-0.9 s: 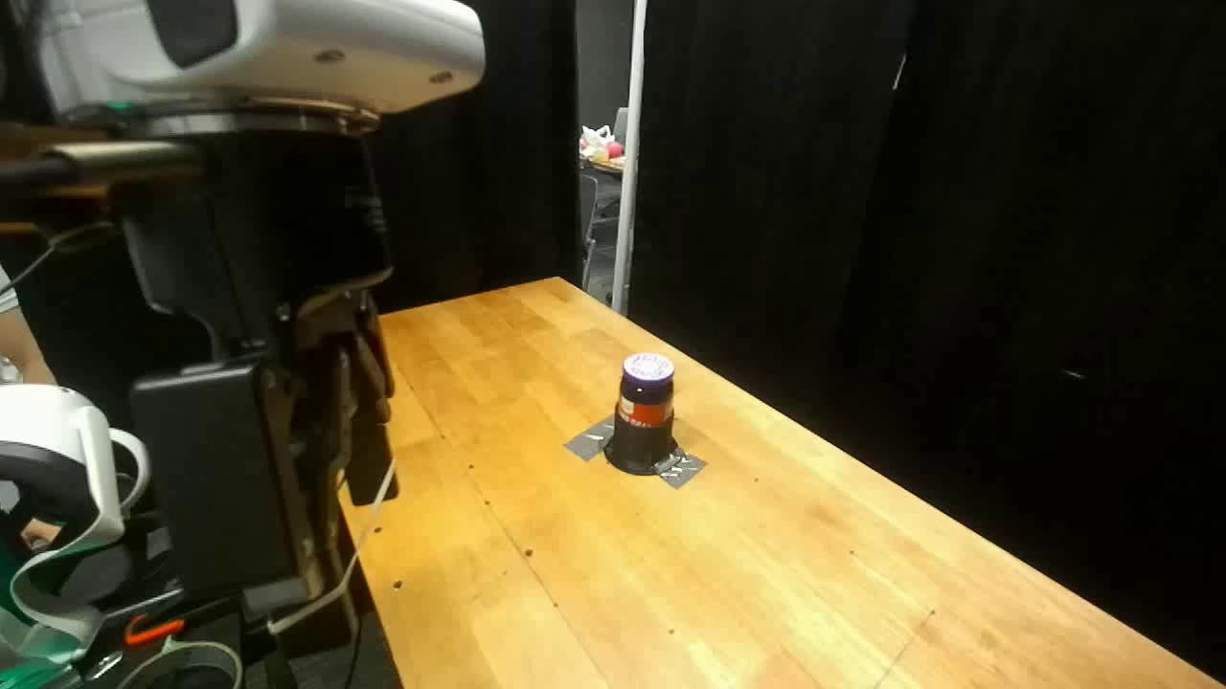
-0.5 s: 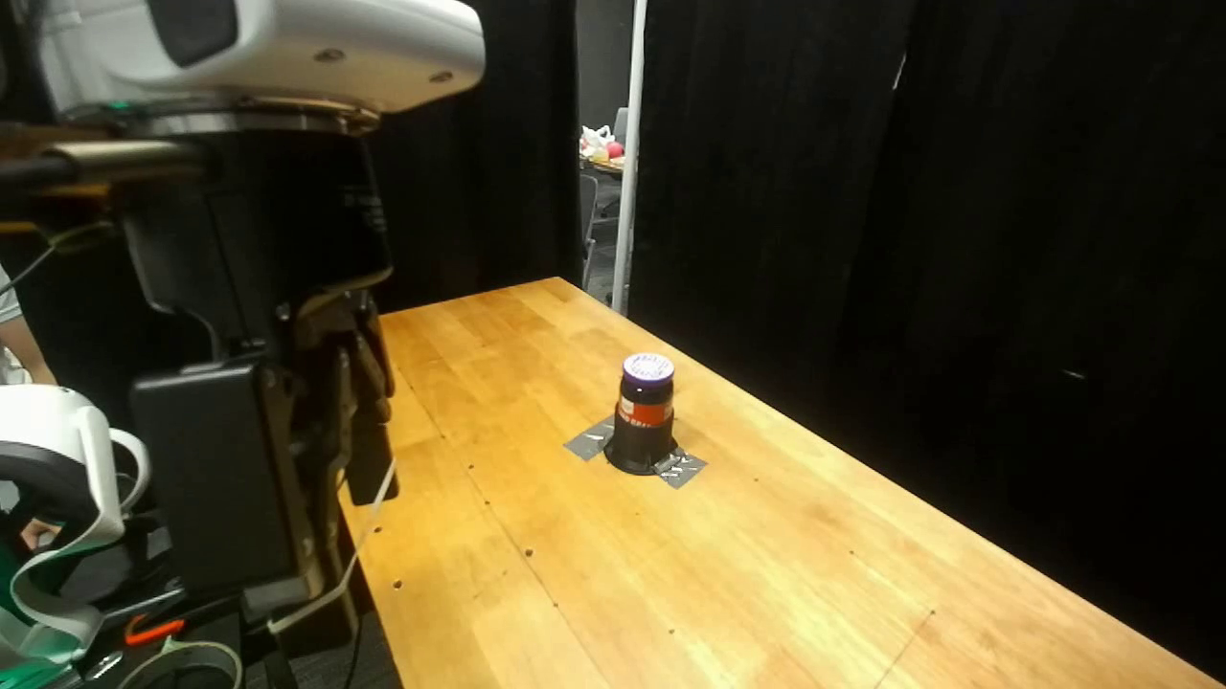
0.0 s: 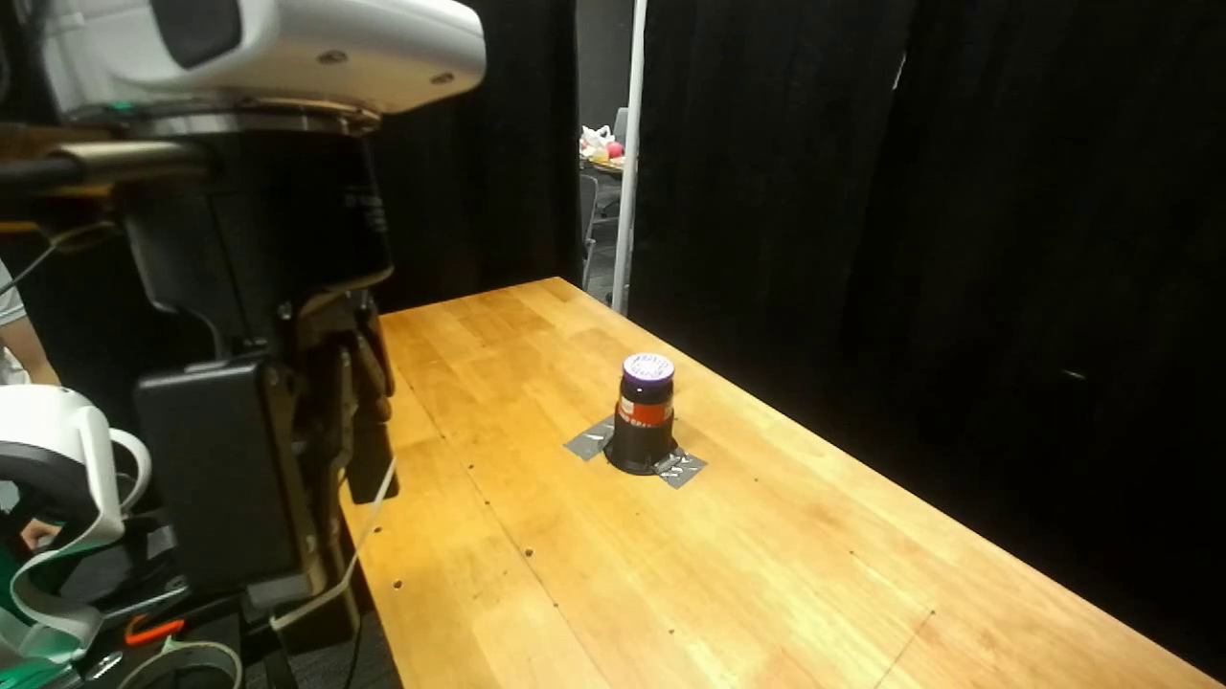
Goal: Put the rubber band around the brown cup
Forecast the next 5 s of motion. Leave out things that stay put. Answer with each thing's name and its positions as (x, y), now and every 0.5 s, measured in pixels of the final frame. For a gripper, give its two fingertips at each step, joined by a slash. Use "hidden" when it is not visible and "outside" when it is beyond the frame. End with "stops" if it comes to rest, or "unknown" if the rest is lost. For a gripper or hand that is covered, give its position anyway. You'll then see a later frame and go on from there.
thin beige rubber band: (343, 551) (450, 377) (525, 354) (598, 341) (647, 344) (661, 360) (658, 371) (647, 377) (628, 387) (619, 394) (621, 396)
gripper: (330, 636)/(377, 504) (455, 407)/(442, 359) (562, 317)/(529, 295) (625, 333)/(588, 311) (672, 365)/(636, 338) (681, 381)/(649, 351) (676, 396)/(645, 364) (665, 399)/(629, 370) (643, 412)/(603, 379) (631, 420)/(591, 386) (616, 418)/(594, 397)

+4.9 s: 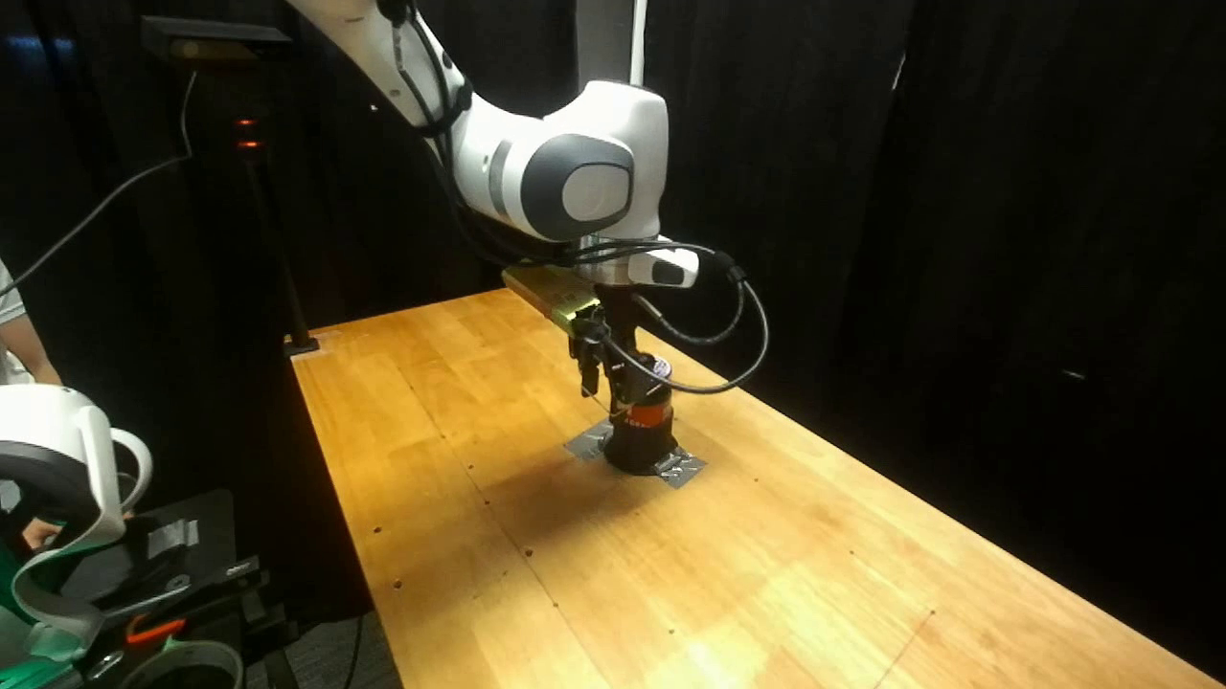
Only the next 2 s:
gripper: (617, 420)/(588, 394) (611, 414)/(606, 409) (619, 418)/(618, 417) (595, 404)/(594, 403) (583, 386)/(582, 384)

